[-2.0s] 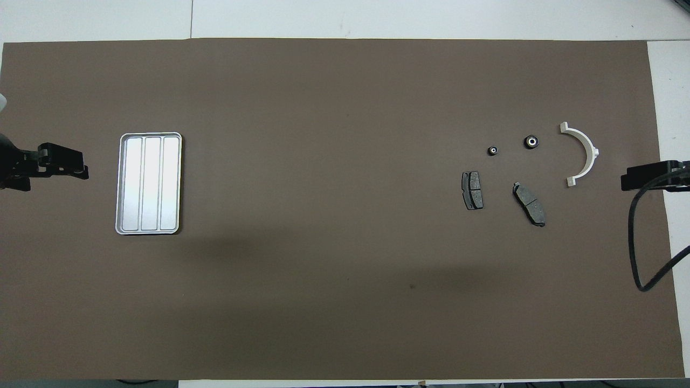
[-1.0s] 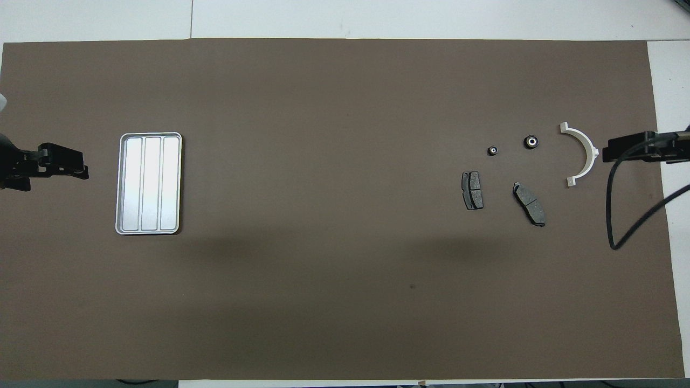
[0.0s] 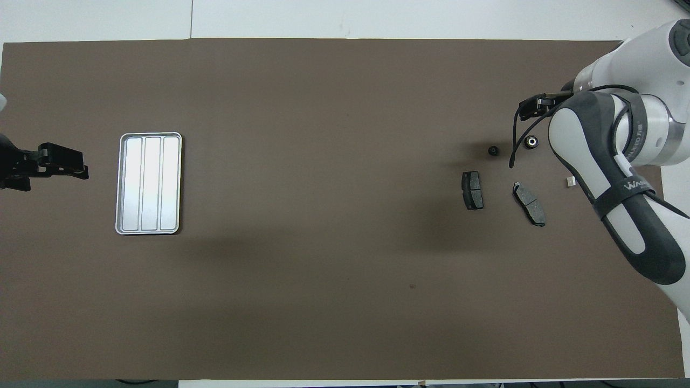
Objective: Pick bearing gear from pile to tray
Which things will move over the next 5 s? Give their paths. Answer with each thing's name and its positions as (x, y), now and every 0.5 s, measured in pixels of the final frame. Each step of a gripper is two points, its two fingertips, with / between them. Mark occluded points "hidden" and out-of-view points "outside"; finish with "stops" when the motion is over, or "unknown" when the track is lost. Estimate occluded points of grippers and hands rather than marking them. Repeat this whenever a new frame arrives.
robot's left gripper: (81, 172)/(26, 183) (81, 172)/(26, 183) (81, 172)/(26, 183) (81, 172)/(26, 183) (81, 172)/(26, 183) (81, 172)/(26, 183) (82, 172)/(26, 183) (85, 172)/(30, 183) (100, 174)/(45, 183) (114, 176)/(60, 184) (134, 186)/(82, 195)
robot's right gripper: (565, 116)/(524, 116) (555, 125)/(518, 126) (558, 132)/(521, 135) (558, 141)/(522, 144) (550, 146)/(519, 148) (544, 134)/(531, 135) (485, 117)/(469, 115) (363, 189)/(348, 185) (361, 201)/(347, 198) stops

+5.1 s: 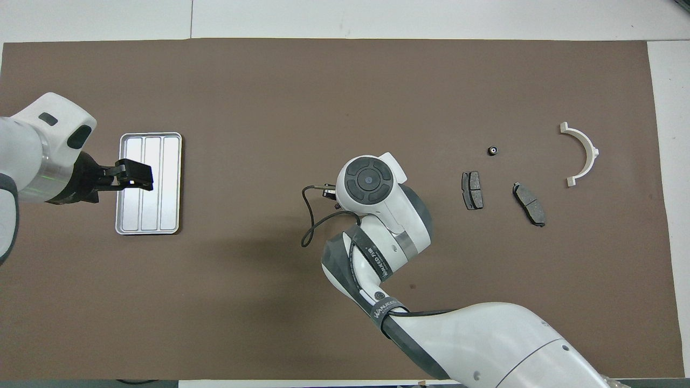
robot's left gripper: (146, 183)/(95, 195) (195, 175)/(149, 191) (273, 172)/(232, 188) (345, 160)/(309, 175) (364, 167)/(330, 183) (362, 168)/(329, 185) (363, 173)/(334, 189) (366, 177)/(337, 194) (362, 180)/(342, 191) (356, 185)/(346, 190) (348, 180)/(338, 186)
robot's right gripper: (361, 200)/(345, 197) (399, 172)/(360, 164) (507, 118)/(465, 122) (514, 118)/(475, 126) (509, 140)/(473, 147) (512, 153)/(476, 160) (513, 151)/(481, 158) (502, 150)/(483, 154) (505, 137)/(495, 139) (539, 94)/(527, 97) (535, 90)/(523, 93)

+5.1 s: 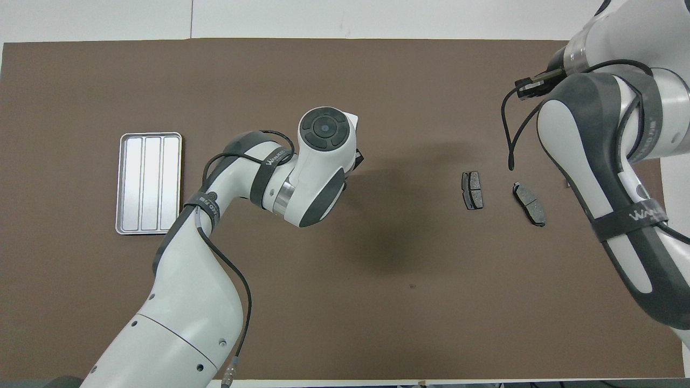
larger black bearing gear: hidden hidden (175, 181) (136, 186) (144, 191) (154, 195) (154, 195) (154, 195) (154, 195) (154, 195) hidden
robot's left gripper: (339, 174)/(329, 180) (275, 161)/(264, 167) (168, 172)/(156, 176) (137, 175)/(125, 177) (150, 181)/(139, 182) (159, 184)/(147, 185) (166, 183)/(136, 187) (161, 165)/(123, 171) (186, 160)/(148, 168) (207, 160)/(169, 170) (263, 159)/(225, 173)
robot's right gripper: (536, 90)/(524, 94) (497, 104)/(485, 106) (385, 158)/(373, 158) (344, 191)/(333, 190) (334, 195)/(323, 193) (334, 192)/(324, 190) (339, 193)/(329, 192) (344, 192)/(334, 191) (348, 192)/(337, 190) (360, 190)/(326, 184) (424, 138)/(383, 139)

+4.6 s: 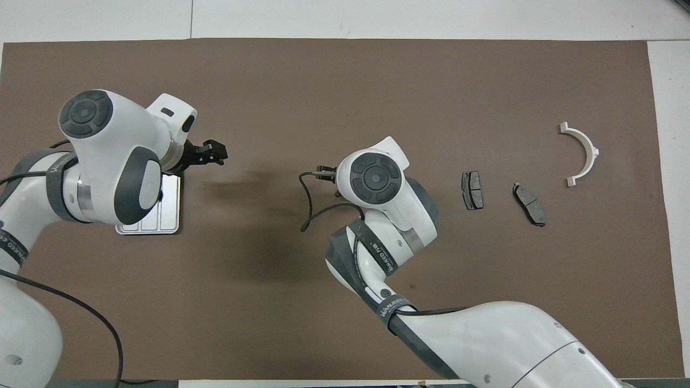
smaller black bearing gear: hidden (342, 192) (342, 192) hidden hidden hidden hidden hidden (227, 154) (159, 151) (148, 159)
robot's left gripper: (219, 159)/(181, 170) (288, 160)/(251, 176) (351, 177)/(316, 193) (358, 177)/(324, 192) (354, 181)/(327, 194) (352, 183)/(330, 195) (350, 185)/(339, 191) (330, 175)/(321, 180) (226, 146)/(217, 150) (160, 142)/(151, 145) (153, 155)/(144, 158)
robot's right gripper: (369, 180)/(332, 174) (448, 123)/(407, 127) (546, 103)/(499, 111) (630, 127)/(570, 135) (649, 157)/(588, 163) (667, 159)/(604, 163) (673, 156)/(609, 161) (667, 163)/(604, 167) stops

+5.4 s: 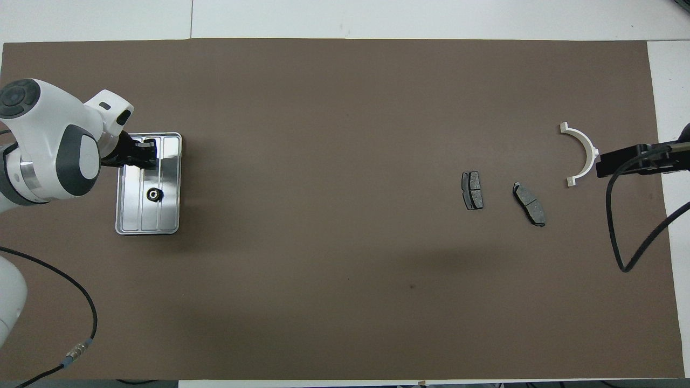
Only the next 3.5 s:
robot's left gripper: (151, 160)/(142, 162) (155, 155)/(122, 163) (121, 149)/(82, 158) (96, 164)/(47, 176) (65, 189)/(12, 203) (67, 187)/(14, 200) (74, 186)/(20, 198) (68, 180)/(13, 192)

